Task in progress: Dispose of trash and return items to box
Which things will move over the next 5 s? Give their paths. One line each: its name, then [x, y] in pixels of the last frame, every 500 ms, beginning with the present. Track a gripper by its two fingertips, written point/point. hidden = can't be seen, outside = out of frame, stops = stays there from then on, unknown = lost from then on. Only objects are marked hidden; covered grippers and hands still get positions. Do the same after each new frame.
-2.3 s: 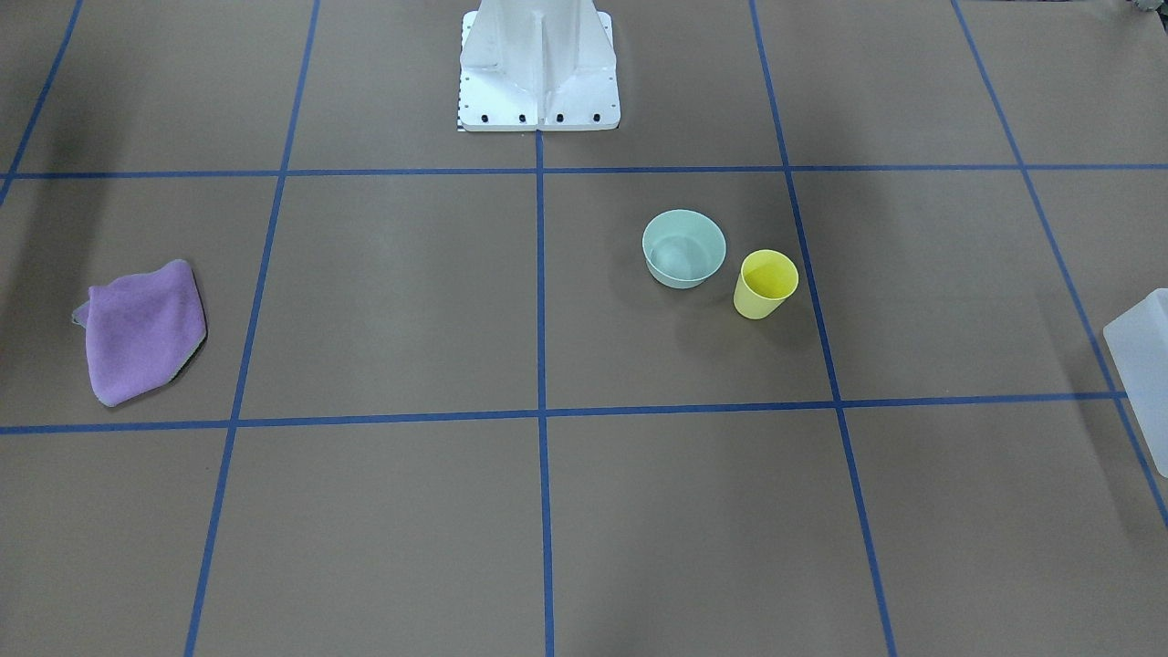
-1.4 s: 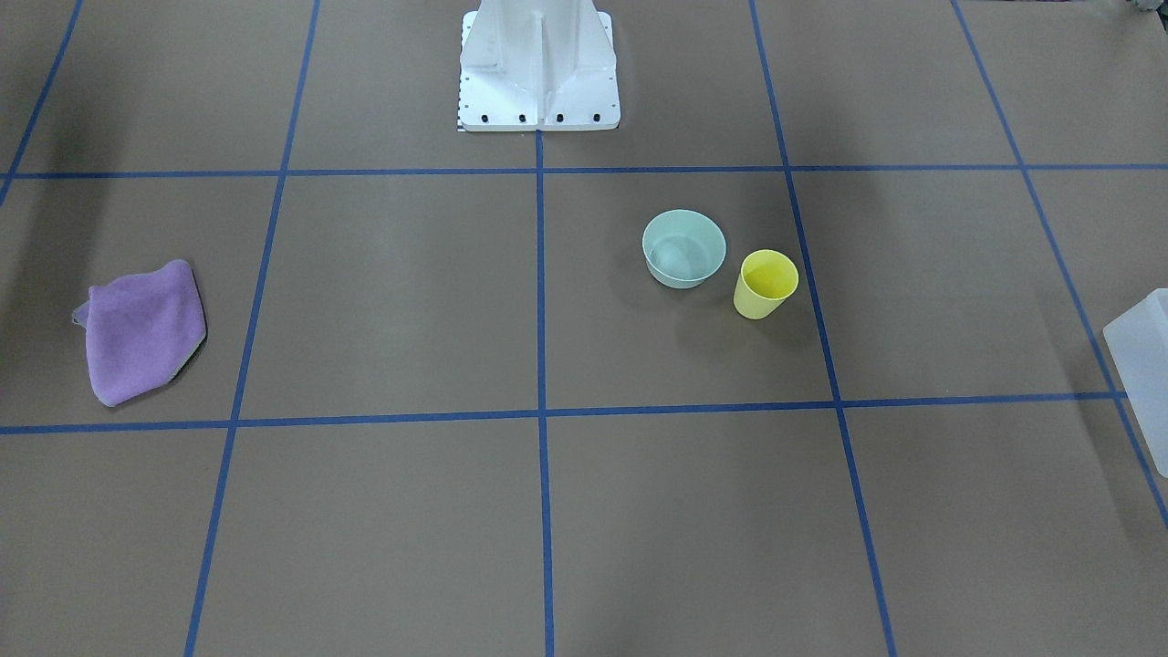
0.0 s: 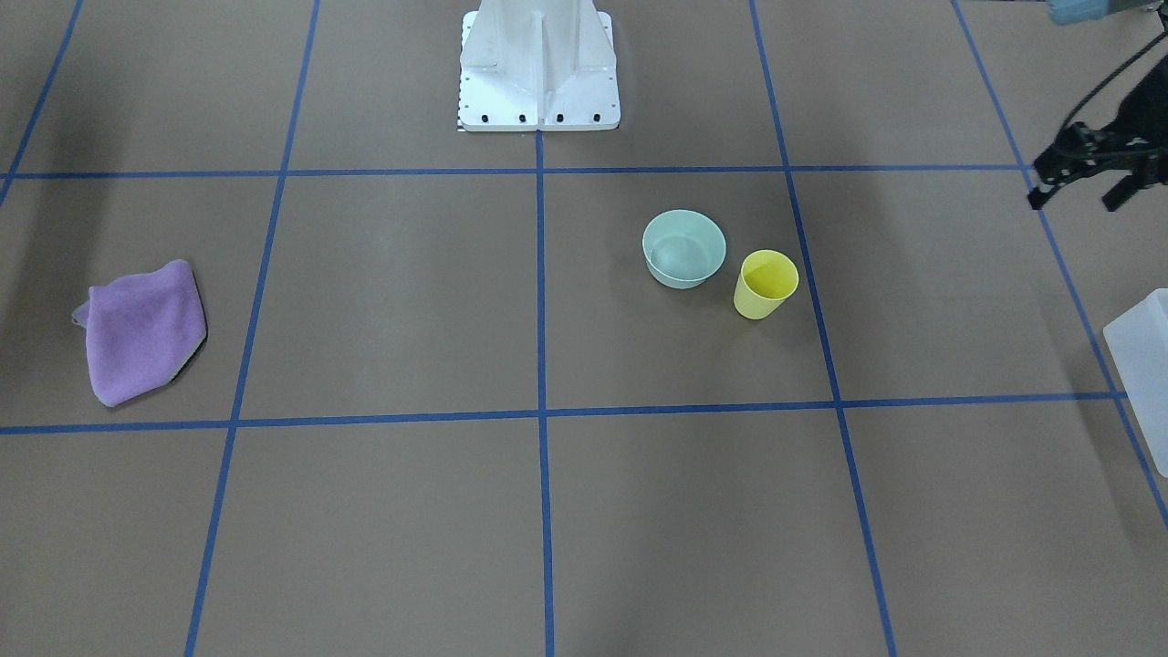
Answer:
yellow cup: [765, 283] [765, 283] [765, 283] [765, 283] [776, 279] [795, 274] [812, 268] hidden hidden hidden hidden
purple cloth: [142, 330] [142, 330] [142, 330] [142, 330] [142, 330] [142, 330] [142, 330] [142, 330] [142, 330] [108, 323] [66, 314]
robot's left gripper: [1036, 209]/[969, 209] [892, 234]/[828, 237] [857, 260]/[794, 264] [832, 265]/[773, 269] [809, 271]/[775, 273] [783, 270]/[782, 270] [856, 263]/[854, 263] [1097, 263]/[1095, 263] outside outside outside
robot's right gripper: outside outside outside outside outside outside outside [41, 278]/outside [135, 304]/[72, 313] [142, 308]/[97, 313] [98, 300]/[97, 300]

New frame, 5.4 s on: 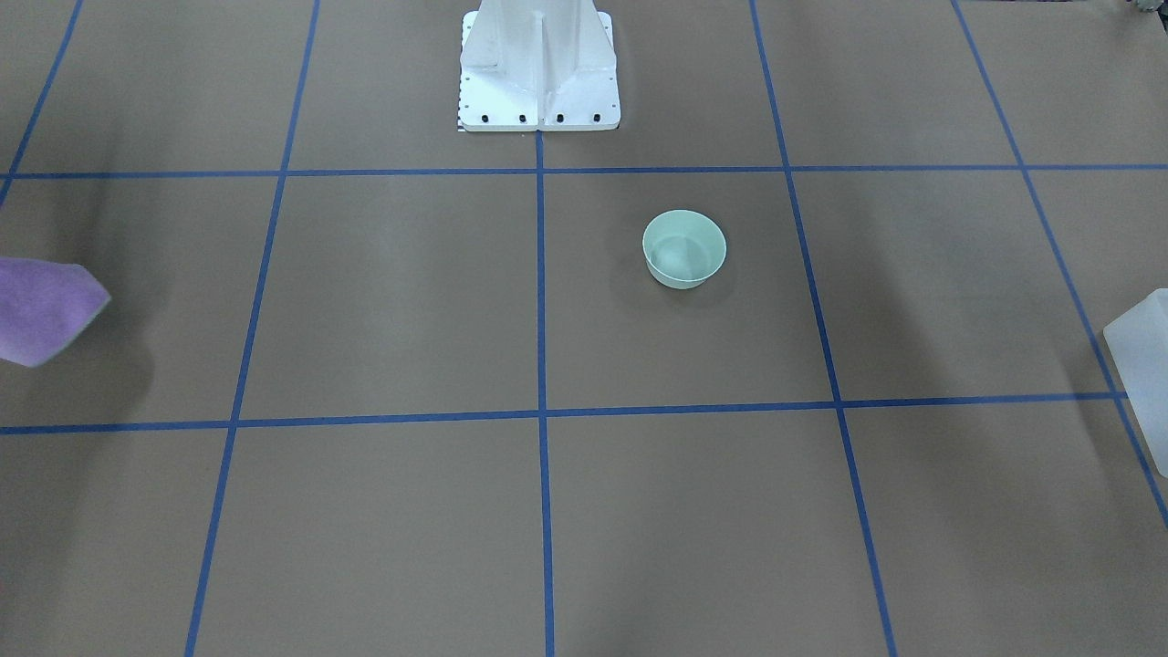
robot's left gripper: outside outside outside outside outside outside outside [1101, 275]/[1040, 296] [900, 220]/[841, 241] [779, 204]/[726, 223] [753, 226]/[706, 242]

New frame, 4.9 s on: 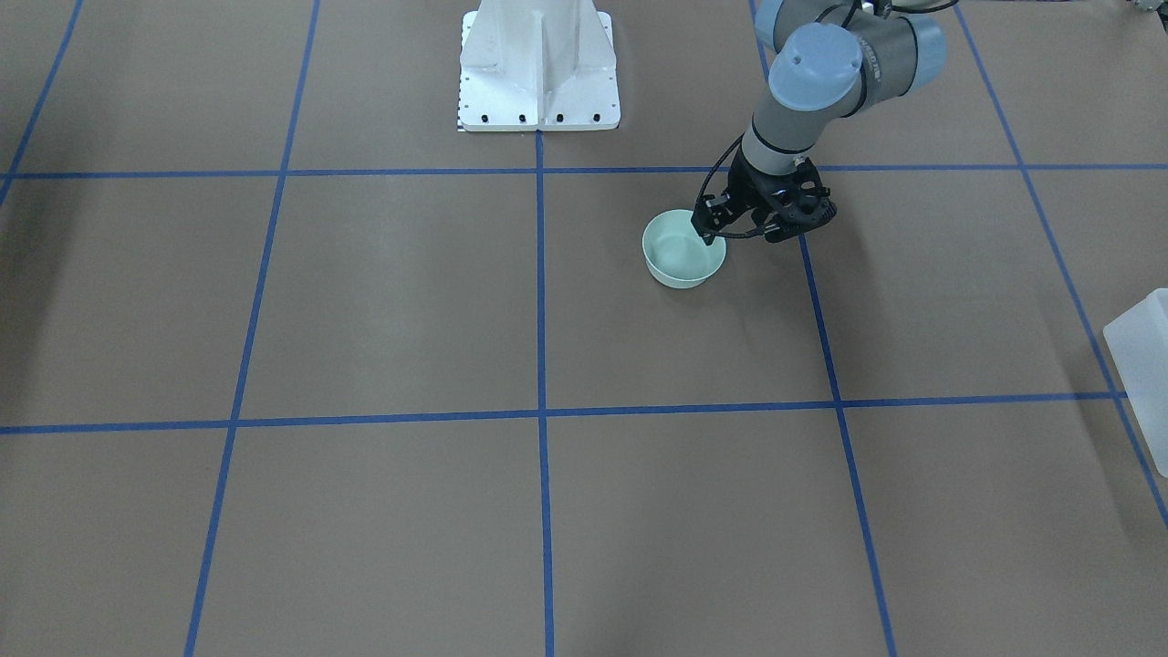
mint green bowl: [684, 248] [684, 248] [782, 253] [893, 258] [998, 263] hidden hidden hidden hidden hidden hidden
robot's left gripper: [755, 223]/[706, 240] [740, 232]/[706, 245] [713, 235]/[711, 235] [763, 223]/[762, 223] [1042, 254]/[1040, 254] outside outside outside outside outside outside

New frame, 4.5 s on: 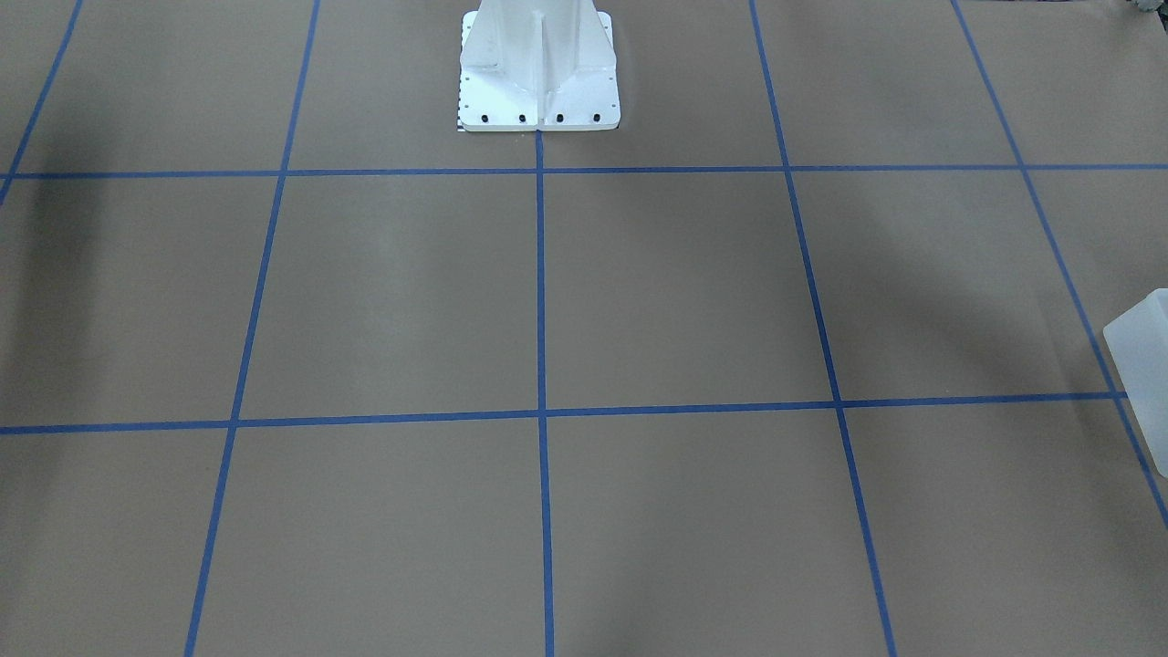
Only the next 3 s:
robot's left gripper: outside outside outside [1143, 197]/[1083, 192] [1109, 189]/[1047, 176] [1126, 182]/[1060, 167] [1141, 186]/[1072, 173]

